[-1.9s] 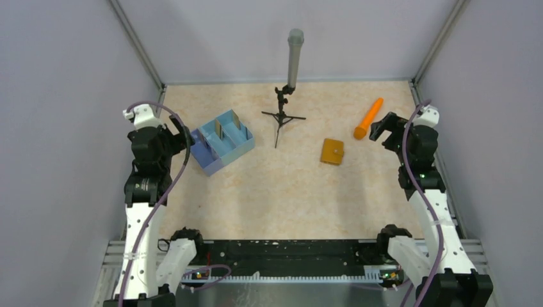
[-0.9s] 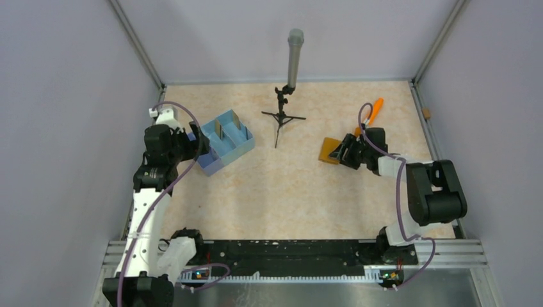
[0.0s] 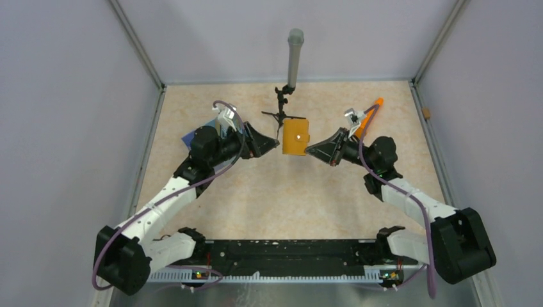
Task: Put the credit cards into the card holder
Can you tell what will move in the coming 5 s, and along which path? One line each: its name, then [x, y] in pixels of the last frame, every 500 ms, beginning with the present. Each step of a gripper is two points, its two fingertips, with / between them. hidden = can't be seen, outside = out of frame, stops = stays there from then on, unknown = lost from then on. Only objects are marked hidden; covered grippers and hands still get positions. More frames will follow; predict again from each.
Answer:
mustard-yellow card holder: [295, 137] [286, 153] [284, 159] [282, 166] [280, 173] [280, 177] [276, 177] [275, 196] [277, 195] stops
robot's left gripper: [265, 142]/[278, 141] [281, 139]/[285, 140] [282, 149]/[283, 149] [286, 158]/[286, 158] [286, 164]/[286, 164] [285, 168]/[286, 168] [283, 169]/[283, 169] [274, 187]/[275, 187] [276, 185]/[277, 185] [276, 186]/[277, 186] [265, 188]/[282, 182]
robot's right gripper: [305, 148]/[305, 148] [298, 163]/[298, 163] [297, 161]/[299, 149] [296, 170]/[297, 162] [292, 178]/[291, 169] [285, 181]/[284, 180] [281, 189]/[281, 188] [281, 181]/[293, 173] [278, 194]/[293, 190] [290, 188]/[296, 186] [292, 186]/[292, 185]

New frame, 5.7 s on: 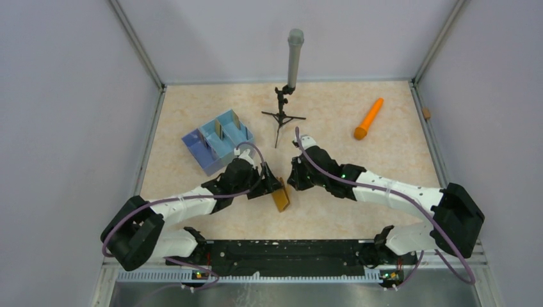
mustard-yellow card holder: [280, 194] [278, 195] [280, 195] [281, 197] [282, 200] [280, 200] [277, 201] [273, 203] [270, 204] [271, 204] [276, 200]
robot's left gripper: [268, 191]/[283, 186] [265, 194]/[279, 190] [265, 194]/[274, 191] [262, 198]/[275, 194] [261, 200]/[274, 197] [258, 202]/[265, 200] [254, 208]/[259, 206] [255, 205]/[261, 203] [256, 203]/[262, 201] stops
robot's right gripper: [288, 181]/[288, 181] [291, 181]/[291, 181] [295, 180]/[296, 180] [298, 183]/[298, 183] [302, 188]/[302, 188] [307, 189]/[307, 189] [304, 188]/[316, 187] [285, 181]/[294, 178] [271, 196]/[285, 188] [268, 203]/[283, 194] [276, 198]/[283, 195]

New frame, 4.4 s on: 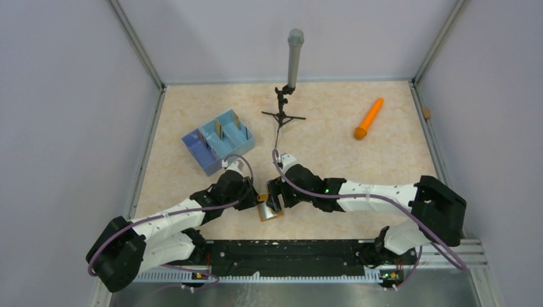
mustard-yellow card holder: [270, 204] [275, 201] [286, 190] [278, 172] [279, 174] [280, 175] [281, 176] [282, 179] [282, 181] [282, 188] [284, 193]
robot's left gripper: [257, 201]/[262, 200] [257, 200]/[263, 198] [255, 193]/[270, 189] [255, 176]/[268, 175] [256, 176]/[264, 179] [258, 178]/[264, 182] [260, 179]/[262, 180] [265, 182]/[265, 182] [267, 183]/[267, 183] [270, 182]/[270, 182] [270, 191]/[270, 191]
robot's right gripper: [267, 203]/[283, 194] [273, 200]/[284, 195] [296, 189]/[297, 189] [295, 174]/[295, 174] [298, 174]/[298, 174] [300, 176]/[300, 176] [300, 176]/[300, 176] [300, 176]/[300, 176] [307, 187]/[318, 187] [291, 183]/[303, 181] [287, 179]/[295, 178]

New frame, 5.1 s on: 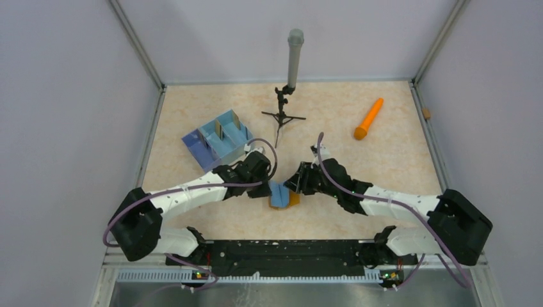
mustard-yellow card holder: [284, 194] [287, 195] [290, 195] [296, 194] [302, 193] [302, 193] [302, 193] [299, 193] [293, 195] [286, 197] [279, 199]
robot's left gripper: [270, 193]/[270, 193] [273, 194]/[273, 194] [269, 195]/[269, 195] [255, 183]/[269, 180] [217, 162]/[232, 155] [215, 162]/[230, 156] [210, 160]/[225, 153] [206, 159]/[221, 152] [202, 158]/[218, 151] [192, 155]/[208, 147] [192, 158]/[207, 150]
robot's right gripper: [284, 183]/[291, 183] [289, 187]/[293, 187] [301, 190]/[301, 190] [304, 191]/[304, 191] [304, 189]/[306, 189] [300, 187]/[311, 186] [298, 184]/[303, 183] [292, 193]/[297, 191] [284, 197]/[294, 193] [280, 199]/[293, 194] [271, 203]/[286, 196]

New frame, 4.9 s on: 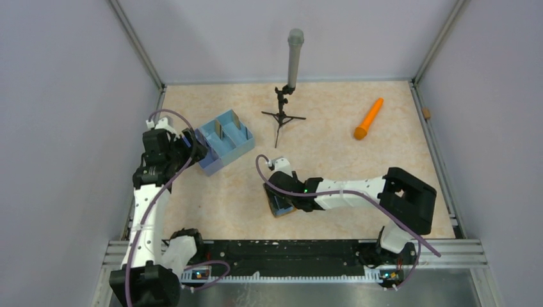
robot's left gripper: [191, 157]/[207, 149] [224, 177]/[238, 172] [243, 193]/[256, 185] [245, 197]/[257, 190] [244, 203]/[250, 200] [256, 203]/[262, 201] [259, 202]/[264, 200] [260, 202]/[265, 201] [260, 201]/[265, 200] [260, 200]/[266, 199] [255, 186]/[267, 183]
robot's right gripper: [272, 202]/[287, 195] [266, 204]/[281, 196] [265, 204]/[281, 196] [265, 203]/[282, 196] [273, 201]/[288, 196] [285, 201]/[299, 195] [287, 197]/[304, 191] [284, 196]/[293, 193] [279, 203]/[285, 200] [282, 204]/[289, 200] [283, 205]/[292, 199]

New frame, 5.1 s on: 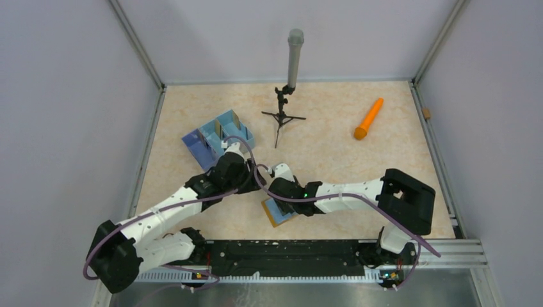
robot's left gripper: [252, 185]/[265, 182] [234, 175]/[248, 171] [226, 172]/[242, 167] [217, 162]/[234, 157] [201, 160]/[220, 154] [178, 160]/[196, 150] [182, 160]/[193, 153] [184, 152]/[191, 148] [187, 152]/[192, 148] stops
robot's right gripper: [282, 205]/[293, 199] [282, 205]/[295, 198] [282, 207]/[297, 198] [280, 205]/[295, 196] [278, 204]/[293, 195] [274, 206]/[284, 200] [273, 210]/[281, 204] stops

